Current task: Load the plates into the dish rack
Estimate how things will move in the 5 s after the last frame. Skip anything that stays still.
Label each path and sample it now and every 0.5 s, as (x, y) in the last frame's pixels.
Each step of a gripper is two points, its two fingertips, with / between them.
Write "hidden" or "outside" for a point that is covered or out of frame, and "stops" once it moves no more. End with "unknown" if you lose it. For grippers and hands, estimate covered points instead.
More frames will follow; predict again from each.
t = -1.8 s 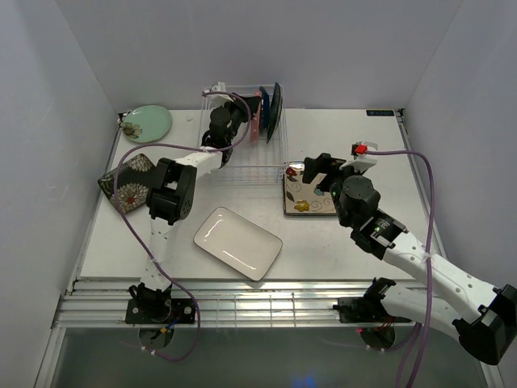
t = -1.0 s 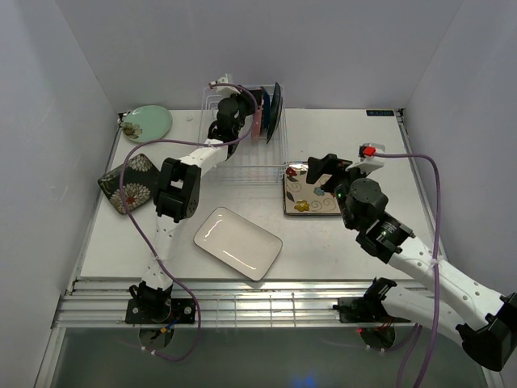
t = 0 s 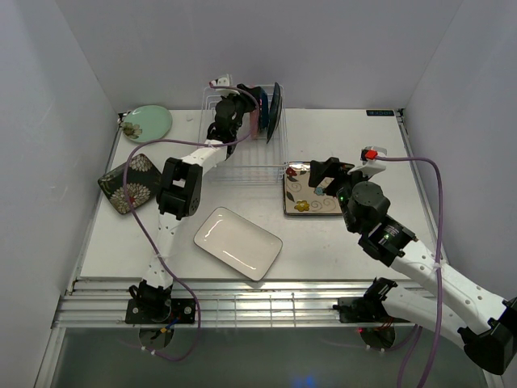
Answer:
robot's left gripper: (250, 90)/(259, 88) (249, 90)/(261, 88) (243, 84)/(263, 83) (229, 89)/(252, 89) (200, 104)/(226, 106) (202, 127)/(228, 133) (203, 133)/(229, 145) (197, 134)/(225, 143) (194, 133)/(222, 142) stops
robot's right gripper: (312, 161)/(339, 166) (312, 161)/(339, 166) (313, 163)/(339, 168) (305, 177)/(327, 183) (314, 207)/(326, 223) (319, 214)/(327, 231) (321, 209)/(327, 228) (323, 207)/(329, 226) (318, 201)/(321, 217) (314, 201)/(315, 211) (319, 208)/(319, 209)

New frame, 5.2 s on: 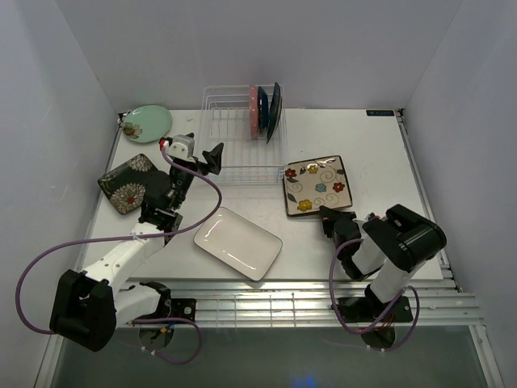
cream square floral plate: (317, 186) (325, 190) (330, 188) (332, 187) (333, 187) (334, 188) (334, 187) (332, 176) (312, 159) (279, 128) (252, 107)
robot's left gripper: (194, 133)/(222, 142) (199, 135)/(226, 147) (202, 136)/(229, 150) (203, 136)/(229, 150) (203, 136)/(229, 150) (203, 136)/(230, 150) (203, 137)/(229, 152) (203, 137)/(229, 152) (203, 137)/(229, 151) (194, 136)/(221, 145) (173, 133)/(198, 133)
robot's right gripper: (321, 206)/(322, 206) (331, 211)/(332, 211) (338, 209)/(338, 209) (341, 206)/(341, 206) (345, 203)/(345, 203) (347, 200)/(348, 200) (350, 194)/(351, 194) (353, 180)/(353, 180) (333, 158)/(333, 158) (300, 123)/(301, 123) (266, 89)/(267, 89)

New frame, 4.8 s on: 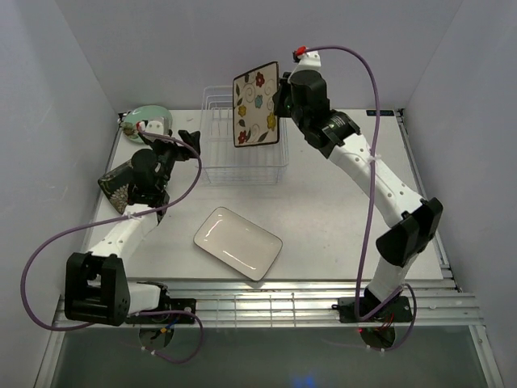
cream square floral plate: (256, 105) (244, 110) (232, 115) (233, 110) (238, 110) (242, 108) stops
robot's left gripper: (172, 130)/(199, 132) (173, 114)/(196, 115) (189, 116)/(207, 115) (214, 115)/(231, 116) (219, 113)/(237, 114) (225, 116)/(242, 116) (227, 116)/(245, 116) stops
robot's right gripper: (275, 96)/(276, 96) (258, 99)/(258, 99) (243, 106)/(243, 106) (244, 97)/(245, 96) (246, 95)/(246, 95) (242, 97)/(243, 97) (241, 96)/(241, 96) (239, 96)/(240, 96) (238, 94)/(239, 94) (238, 97)/(238, 97) (241, 100)/(241, 100)

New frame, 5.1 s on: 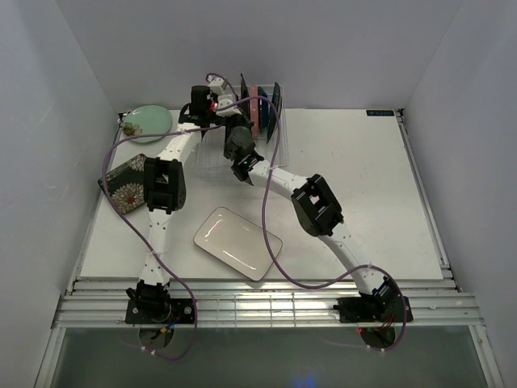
robot's right gripper: (244, 99)/(244, 99) (245, 95)/(245, 95) (240, 99)/(240, 99) (238, 101)/(238, 101) (242, 101)/(243, 101) (252, 95)/(252, 95) (254, 94)/(257, 94) (252, 93)/(267, 93) (252, 96)/(268, 95) (259, 78)/(276, 79) (257, 110)/(272, 110)

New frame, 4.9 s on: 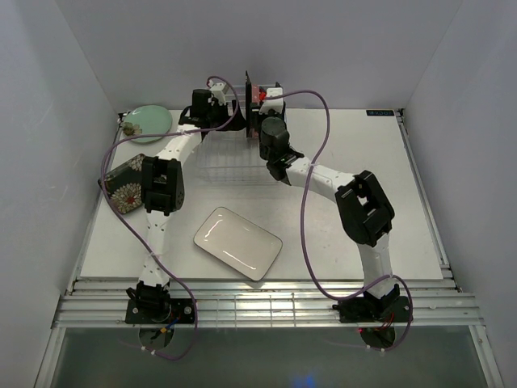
robot's left gripper: (228, 124)/(246, 125) (222, 124)/(239, 122) (223, 118)/(240, 117) (217, 125)/(233, 122) (196, 120)/(212, 116) (198, 117)/(214, 113) stops
robot's right gripper: (258, 107)/(273, 106) (248, 113)/(262, 113) (236, 109)/(250, 108) (237, 109)/(247, 109) (235, 115)/(250, 115) (236, 117)/(252, 117) (234, 113)/(252, 113) (236, 115)/(251, 116) (239, 116)/(251, 116) (246, 124)/(250, 124) (249, 124)/(251, 124)

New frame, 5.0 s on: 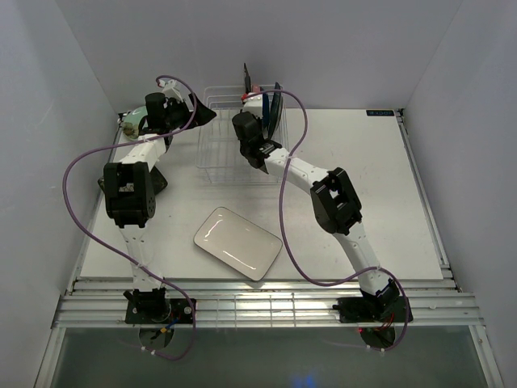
robot's left gripper: (199, 118)/(215, 114) (199, 118)/(215, 114) (200, 118)/(215, 114) (200, 118)/(216, 114) (200, 118)/(216, 114) (202, 108)/(218, 106) (216, 113)/(232, 111) (213, 122)/(228, 120) (197, 114)/(214, 112) (195, 131)/(212, 131) (190, 150)/(209, 155)
robot's right gripper: (249, 124)/(251, 124) (249, 123)/(251, 123) (249, 122)/(251, 122) (249, 121)/(251, 121) (249, 120)/(250, 120) (247, 120)/(249, 120) (246, 119)/(250, 119) (245, 103)/(263, 105) (258, 131)/(285, 131) (273, 171)/(296, 172) (278, 217)/(297, 223)

